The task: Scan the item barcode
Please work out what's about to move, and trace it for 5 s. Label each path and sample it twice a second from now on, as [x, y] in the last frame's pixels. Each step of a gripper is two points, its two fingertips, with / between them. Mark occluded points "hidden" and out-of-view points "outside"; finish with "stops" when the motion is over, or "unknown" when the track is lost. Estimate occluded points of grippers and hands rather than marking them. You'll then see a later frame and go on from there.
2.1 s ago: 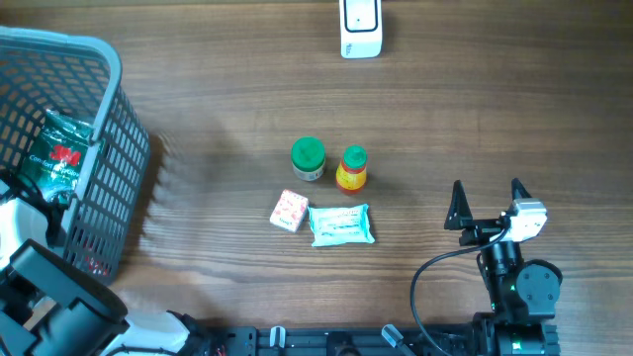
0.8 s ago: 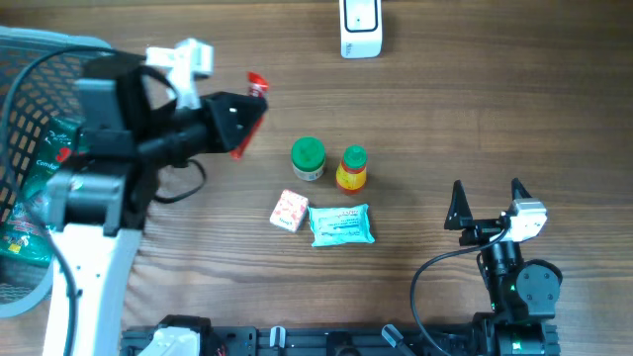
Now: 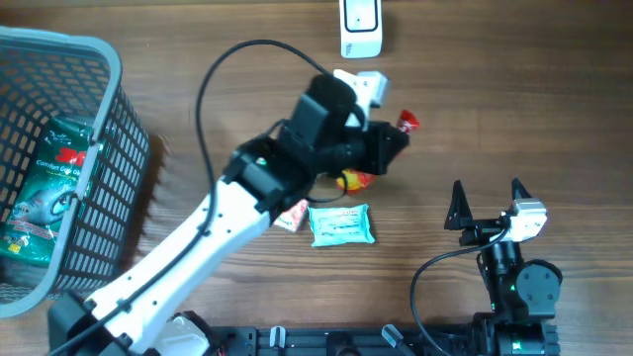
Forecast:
red stick sachet: [387, 149] [409, 186] [414, 193] [416, 198] stops
green 3M gloves pouch: [44, 192] [44, 192] [44, 192] [44, 192] [44, 192] [44, 192] [44, 192] [44, 192] [39, 178] [0, 121] [205, 71]
robot's left gripper: [403, 140]/[405, 140] [420, 175]/[426, 175] [417, 188]/[419, 187] [380, 202]/[380, 202] [210, 107]/[267, 89] outside/[8, 58] [46, 199]/[13, 154] [82, 214]/[52, 179] [78, 199]/[78, 199] [0, 146]/outside [147, 64]/[148, 64]

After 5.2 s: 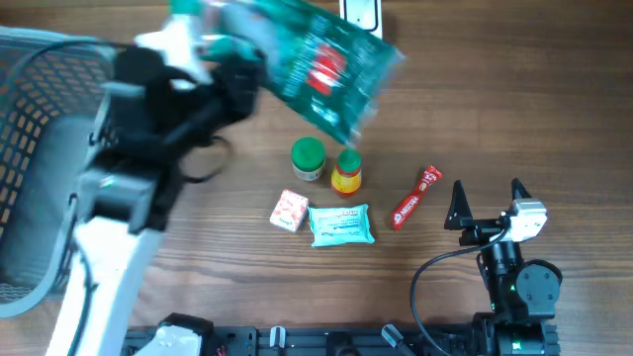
green 3M gloves pouch: [287, 51] [370, 102] [411, 146] [462, 166] [463, 171] [446, 178] stops
robot's left gripper: [260, 68]/[261, 67] [353, 113]/[354, 113] [396, 151]/[397, 152] [462, 167]/[462, 167] [429, 174]/[430, 175] [387, 120]/[427, 139] outside/[288, 7] [113, 61]/[212, 95] outside/[42, 266] outside outside
robot's right gripper: [458, 182]/[511, 180] [458, 182]/[511, 180] [458, 182]/[511, 180] [462, 182]/[516, 182] [461, 182]/[514, 181] [461, 182]/[514, 181] [461, 182]/[514, 181] [461, 182]/[514, 181] [461, 182]/[514, 181] [497, 171]/[478, 190] [451, 180]/[453, 194]

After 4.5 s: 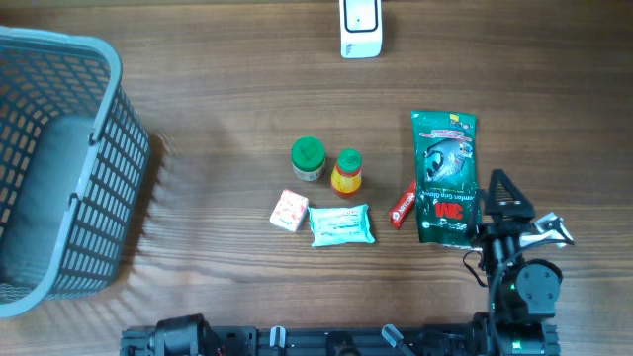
red stick sachet: [411, 195] [411, 195] [411, 195] [411, 195] [413, 193] [409, 189] [374, 192] stops
green 3M gloves pouch: [446, 178] [446, 178] [446, 178] [446, 178] [448, 180] [445, 179] [406, 182] [393, 202] [370, 233] [368, 240] [370, 241]
red sauce bottle with yellow label and green cap: [347, 174] [347, 174] [347, 174] [347, 174] [348, 174] [350, 174] [340, 179] [308, 200] stops
robot's left gripper: outside outside [67, 339]/[190, 354] [105, 288]/[199, 306] [129, 242]/[208, 259] [133, 242]/[211, 264] [134, 242]/[211, 265] [136, 242]/[213, 267] [132, 244]/[208, 263] [154, 260]/[220, 277] [157, 264]/[222, 281]
robot's right gripper: [497, 171]/[478, 190] [451, 180]/[453, 194] [436, 179]/[465, 203] [412, 173]/[458, 191] [407, 154]/[453, 161] [425, 164]/[426, 164] [383, 175]/[384, 175] [385, 172]/[385, 172] [364, 217]/[364, 217] [353, 218]/[353, 218] [353, 218]/[353, 218]

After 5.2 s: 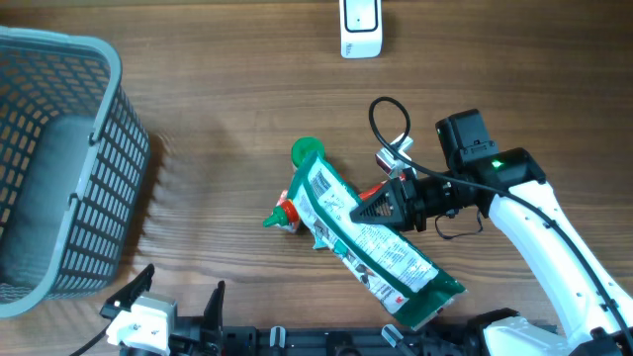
green 3M gloves pouch: [371, 241] [375, 222] [385, 189] [395, 157] [405, 125] [402, 55] [461, 39] [542, 54] hidden hidden [629, 206]
robot's right gripper: [353, 218]/[353, 218] [355, 204]/[355, 204] [358, 184]/[359, 184] [365, 165]/[365, 164] [392, 112]/[393, 111] [391, 33]/[392, 33] [384, 27]/[385, 26] [585, 74]/[586, 74] outside [609, 54]/outside [400, 103]/[433, 144]

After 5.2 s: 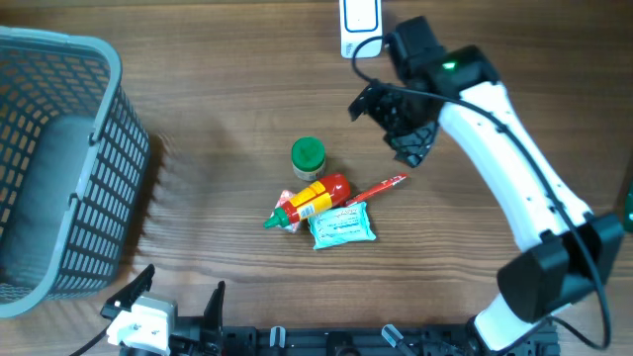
red stick sachet: [377, 189] [375, 188] [372, 186] [384, 176] [390, 174] [361, 202] [347, 203] [345, 195] [345, 198] [349, 195] [329, 206]
teal wipes packet: [341, 225] [341, 227] [340, 229] [340, 234] [340, 234] [340, 234] [340, 234] [340, 234] [340, 234] hidden [350, 242]
robot's right gripper: [356, 120]/[395, 155] [361, 170]/[391, 203] [344, 184]/[359, 203] [370, 190]/[371, 191] [391, 189]/[392, 189] [357, 209]/[357, 209] [347, 218]/[369, 213] [341, 195]/[359, 196] [314, 230]/[342, 215] [328, 220]/[342, 212] [314, 202]/[315, 202]

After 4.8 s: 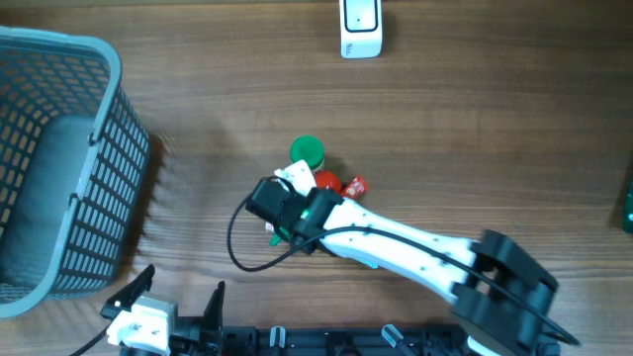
red stick sachet: [337, 203] [317, 212] [312, 217] [347, 223] [356, 227] [356, 231] [357, 235] [355, 231] [353, 192] [357, 106] [372, 35]
robot's right gripper: [320, 210]/[320, 210] [291, 200]/[291, 200] [322, 198]/[322, 198] [387, 211]/[387, 211] [380, 235]/[407, 237] [353, 225]/[368, 219] [354, 237]/[367, 229] [353, 243]/[353, 242] [355, 220]/[355, 219] [355, 103]/[355, 102] [377, 42]/[377, 41]

